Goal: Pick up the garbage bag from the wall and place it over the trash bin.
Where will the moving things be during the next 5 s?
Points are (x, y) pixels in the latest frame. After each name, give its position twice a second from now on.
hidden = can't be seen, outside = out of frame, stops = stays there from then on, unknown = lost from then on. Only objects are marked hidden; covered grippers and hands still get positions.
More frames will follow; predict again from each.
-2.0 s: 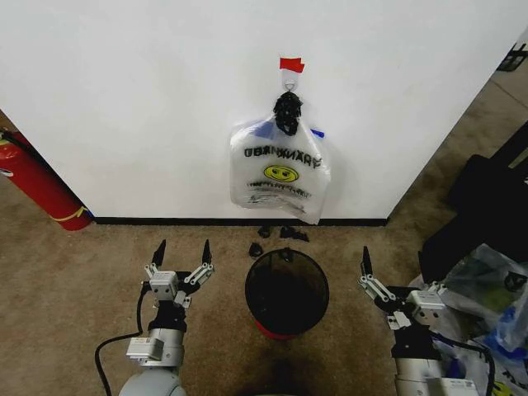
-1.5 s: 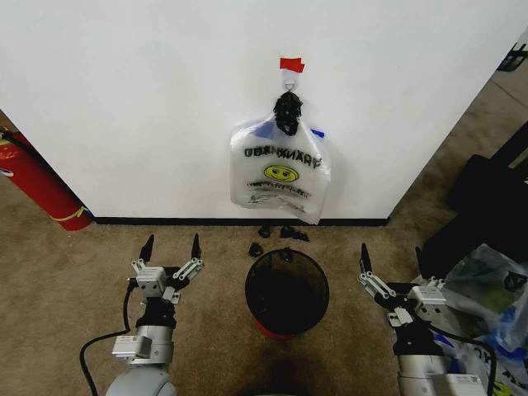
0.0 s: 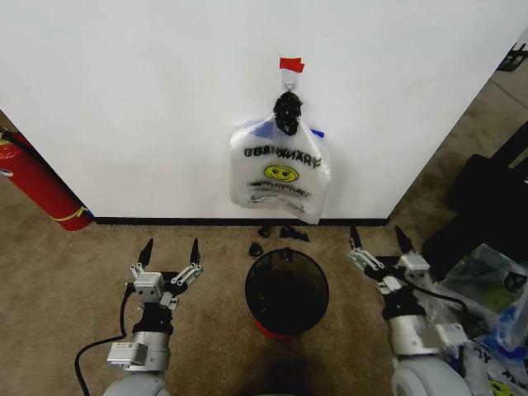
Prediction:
translucent smiley plastic bag with blue handles: (280, 167) (280, 167) (280, 167) (280, 167) (280, 167) (281, 167) (284, 169) (289, 171) (300, 176) (310, 188) (325, 202)
robot's left gripper: (173, 247) (174, 253) (173, 255) (164, 254) (163, 254) (161, 253) (161, 252) (171, 250) (175, 251) stops
robot's right gripper: (381, 236) (340, 225) (315, 174) (288, 138) (294, 130) (296, 130) (299, 145) (315, 190) (329, 218) (337, 250) (356, 284)

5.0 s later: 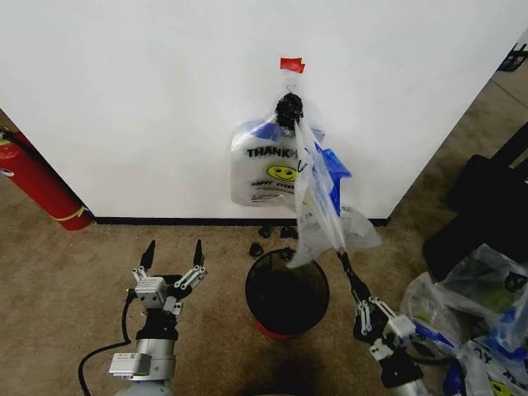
translucent smiley plastic bag with blue handles: (325, 202) (323, 206) (321, 204) (306, 194) (301, 188) (302, 188) (302, 188) (301, 186) (302, 185) (301, 186) (287, 184)
robot's left gripper: (175, 249) (175, 250) (178, 250) (190, 243) (276, 218) (302, 204) (302, 203) (295, 200) (296, 204) (287, 200) (274, 195)
robot's right gripper: (356, 284) (355, 310) (354, 323) (349, 253) (343, 243) (350, 245) (351, 247) (351, 245) (355, 243) (358, 247) (368, 249)

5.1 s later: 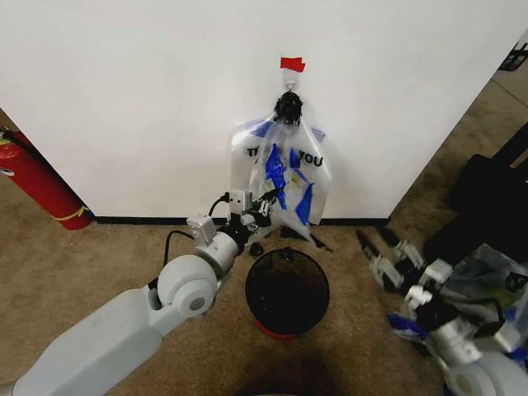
translucent smiley plastic bag with blue handles: (284, 183) (280, 181) (284, 183) (289, 186) (294, 189) (297, 196) (296, 208) (296, 205) (292, 211) (290, 243) (290, 264)
robot's left gripper: (273, 194) (274, 193) (278, 193) (279, 194) (266, 200) (256, 225) (251, 238) (231, 213) (214, 220) (237, 246) (250, 274)
robot's right gripper: (378, 231) (356, 195) (311, 197) (313, 190) (334, 200) (337, 225) (345, 237) (363, 217) (361, 218) (344, 243) (334, 259)

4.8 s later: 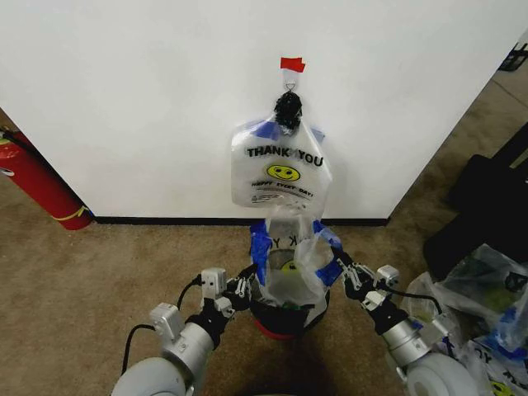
translucent smiley plastic bag with blue handles: (294, 259) (285, 271) (284, 280) (283, 288) (282, 297) (285, 299) (289, 300) stops
robot's left gripper: (252, 268) (241, 275) (214, 292) (226, 305) (220, 330) (228, 327) (230, 315) (235, 321) (219, 312) (235, 256) (253, 251)
robot's right gripper: (340, 253) (326, 270) (336, 295) (348, 310) (343, 323) (345, 315) (339, 303) (342, 307) (353, 309) (377, 308) (386, 309)

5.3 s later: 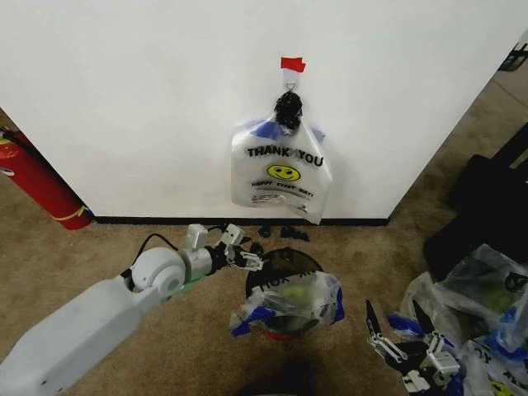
translucent smiley plastic bag with blue handles: (290, 304) (290, 304) (290, 304) (291, 296) (292, 289) (283, 270) (279, 278) (274, 285) stops
black mesh trash bin with red base: (287, 294) (287, 294) (287, 294) (285, 287) (283, 281) (271, 268) (265, 276) (259, 283) stops
robot's left gripper: (257, 247) (272, 259) (280, 253) (278, 255) (264, 248) (237, 245) (226, 262) (224, 269) (224, 240) (272, 257) (283, 264)
robot's right gripper: (395, 312) (405, 309) (404, 310) (402, 311) (394, 304) (386, 300) (378, 302) stops

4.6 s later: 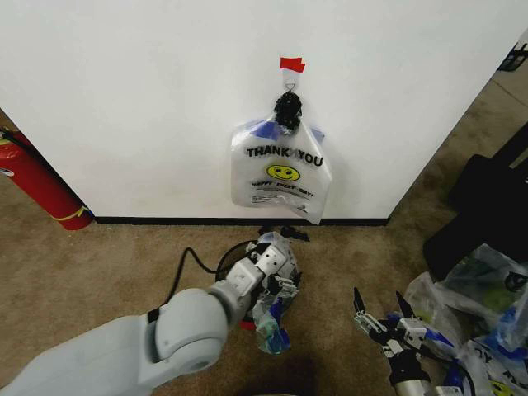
translucent smiley plastic bag with blue handles: (272, 289) (272, 289) (273, 289) (273, 289) (273, 288) (272, 287) (272, 287) (272, 288) (271, 287) (276, 272) (276, 261)
black mesh trash bin with red base: (257, 284) (257, 284) (257, 284) (257, 284) (257, 284) (257, 284) (257, 284) (257, 284) (257, 284) (266, 276) (274, 269)
robot's left gripper: (284, 261) (283, 266) (278, 265) (271, 261) (276, 261) (269, 257) (267, 255) (266, 257) (260, 261) (250, 245) (229, 238)
robot's right gripper: (379, 299) (378, 300) (378, 300) (353, 286) (317, 277) (300, 279) (286, 278) (291, 281) (293, 281) (301, 280) (313, 273)

